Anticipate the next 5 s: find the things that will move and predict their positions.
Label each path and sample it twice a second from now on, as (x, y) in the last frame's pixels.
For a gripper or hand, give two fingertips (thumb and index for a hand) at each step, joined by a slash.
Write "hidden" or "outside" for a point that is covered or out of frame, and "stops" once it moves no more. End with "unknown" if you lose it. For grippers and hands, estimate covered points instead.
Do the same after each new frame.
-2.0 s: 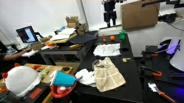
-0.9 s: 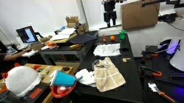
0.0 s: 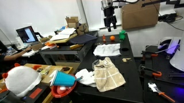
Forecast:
operator's hand: outside outside outside outside outside outside (165, 5)/(162, 7) (165, 6)/(161, 8) (168, 1)/(166, 3) outside outside
gripper: (115, 29)/(110, 32) (114, 32)/(110, 36) (111, 35)/(109, 40) (111, 37)/(109, 42) (108, 38)/(105, 43) (105, 40)/(101, 44) (103, 40)/(99, 44) (102, 42)/(97, 46) (101, 42)/(96, 46) (105, 42)/(100, 45) (109, 42)/(104, 46)

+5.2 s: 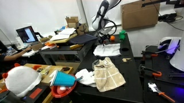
hand (seated person) on the left: outside outside outside outside outside outside outside outside outside (15, 47)/(15, 46) (14, 52)/(16, 51)
gripper: (110, 42)/(104, 46) (111, 41)/(105, 45) (116, 41)/(110, 45) (119, 39)/(113, 43) (121, 37)/(115, 42) (121, 38)/(115, 42) (121, 38)/(115, 43) (125, 39)/(118, 43) (125, 40)/(118, 42) (123, 41)/(116, 43) (123, 42)/(117, 44)

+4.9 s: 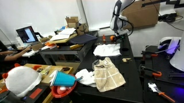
gripper: (123, 42)/(116, 44) (123, 42)/(117, 44) (123, 42)/(116, 44) (123, 42)/(117, 43) (122, 42)/(116, 44) (121, 43)/(115, 44) (119, 44)/(116, 45) (118, 44)/(117, 44) (118, 43)/(118, 43) (116, 41)/(116, 41) (115, 38)/(114, 38)

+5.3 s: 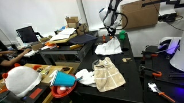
white towel with dark edge: (110, 48) (110, 48) (109, 48) (108, 49) (107, 49) (107, 50) (106, 52) (105, 52) stops
gripper: (114, 37)/(114, 37) (113, 37)/(112, 37) (111, 39)/(110, 39) (108, 40)/(108, 41) (106, 38)/(106, 39) (104, 38)/(104, 39) (100, 43)/(100, 43) (100, 44)/(99, 44) (100, 46)/(100, 46) (100, 46)/(99, 47) (98, 47)/(98, 47)

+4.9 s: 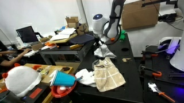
hand (seated person) on the right: (28, 50)/(31, 49) (28, 50)/(30, 49) (28, 50)/(31, 49) (28, 50)/(31, 49) (28, 50)/(31, 49) (28, 50)/(32, 49) (29, 50)/(32, 49) (28, 50)/(32, 49) (24, 49)/(27, 47) (28, 49)/(31, 47) (26, 47)/(29, 46)
gripper: (99, 47)/(98, 47) (97, 48)/(96, 48) (97, 51)/(96, 51) (99, 50)/(96, 52) (105, 47)/(100, 51) (111, 43)/(105, 46) (109, 40)/(106, 45) (105, 40)/(104, 46) (105, 42)/(106, 45) (105, 41)/(107, 44) (103, 44)/(106, 47)

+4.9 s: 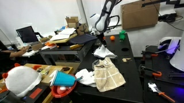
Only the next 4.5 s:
gripper: (103, 44)/(106, 47) (103, 44)/(106, 48) (103, 46)/(105, 49) (103, 47)/(105, 49) (103, 48)/(103, 48) (104, 48)/(104, 48) (103, 49)/(103, 49) (102, 49)/(102, 49) (102, 49)/(102, 49) (107, 48)/(107, 48)

